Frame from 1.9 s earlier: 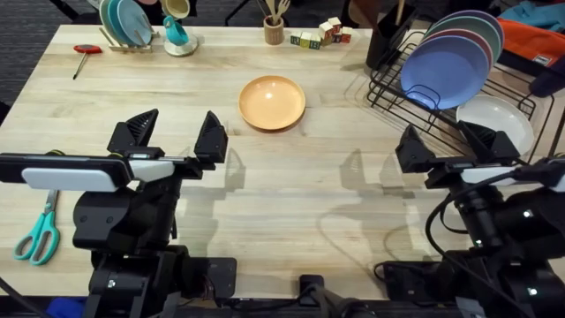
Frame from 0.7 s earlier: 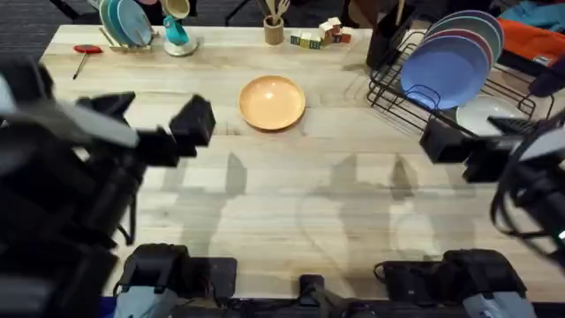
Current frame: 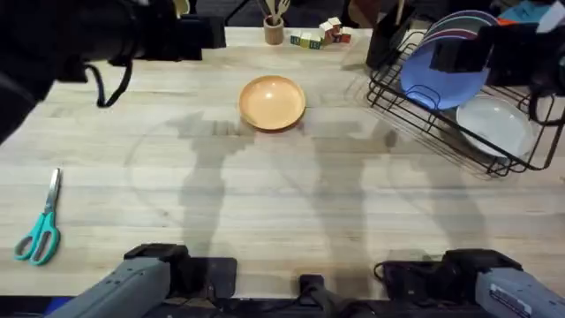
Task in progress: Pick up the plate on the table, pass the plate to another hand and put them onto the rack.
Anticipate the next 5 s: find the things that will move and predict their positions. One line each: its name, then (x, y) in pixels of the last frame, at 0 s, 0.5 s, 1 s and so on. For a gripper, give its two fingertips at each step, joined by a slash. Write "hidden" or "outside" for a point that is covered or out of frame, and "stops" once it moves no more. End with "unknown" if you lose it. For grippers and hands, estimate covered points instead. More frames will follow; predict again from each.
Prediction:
orange plate: (272, 102) (272, 102) (272, 102) (272, 102) (272, 102) (268, 102) (266, 101) (264, 97) (258, 80) (259, 63) (266, 47)
robot's left gripper: (156, 33)/(209, 33) (177, 52)/(221, 52) (199, 77)/(237, 76) (214, 92)/(250, 92) (217, 104)/(251, 104) (222, 103)/(245, 103) (234, 101)/(236, 101) (234, 88)/(234, 88) (230, 60)/(230, 60) (240, 36)/(240, 36) (235, 0)/(235, 0)
robot's right gripper: (443, 49)/(502, 48) (441, 47)/(499, 45) (441, 47)/(499, 45) (441, 46)/(499, 45) (441, 46)/(499, 45) (441, 46)/(499, 45) (441, 46)/(499, 45) (441, 46)/(499, 45) (441, 46)/(499, 45) (430, 31)/(488, 27) (390, 28)/(446, 16)

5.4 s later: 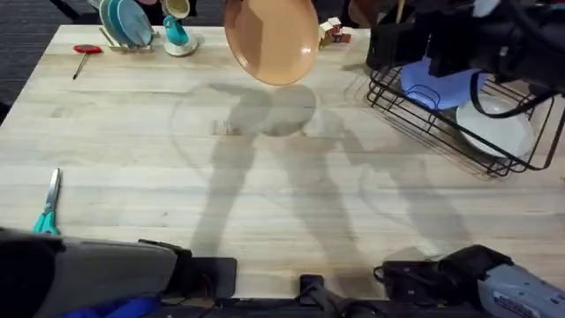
orange plate: (271, 34) (278, 36) (280, 37) (280, 37) (280, 37) (280, 36) (279, 41) (285, 46) (332, 30) (430, 0) (484, 17)
robot's right gripper: (378, 29)/(432, 19) (363, 15)/(407, 26) (341, 24)/(379, 39) (317, 27)/(354, 40) (308, 36)/(338, 45) (320, 39)/(328, 42) (324, 40)/(324, 40) (327, 39)/(327, 39) (377, 14)/(377, 14) outside outside

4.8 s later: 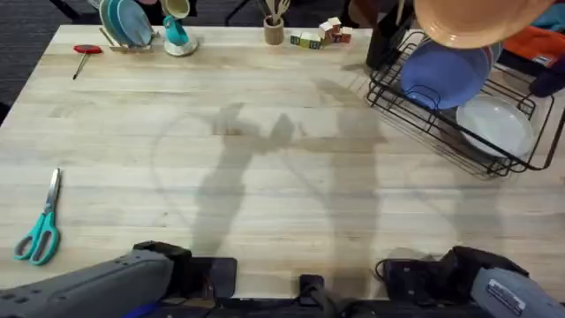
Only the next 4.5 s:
orange plate: (486, 0) (482, 43) (478, 64) (465, 73) (452, 79) (451, 78) (453, 79) (437, 85) stops
robot's right gripper: outside outside (516, 23)/(516, 23) (498, 33)/(498, 33) (476, 42)/(476, 42) (467, 50)/(476, 42) (477, 41)/(477, 41) (458, 50)/(458, 50) (455, 57)/(455, 57) (442, 67)/(482, 23)

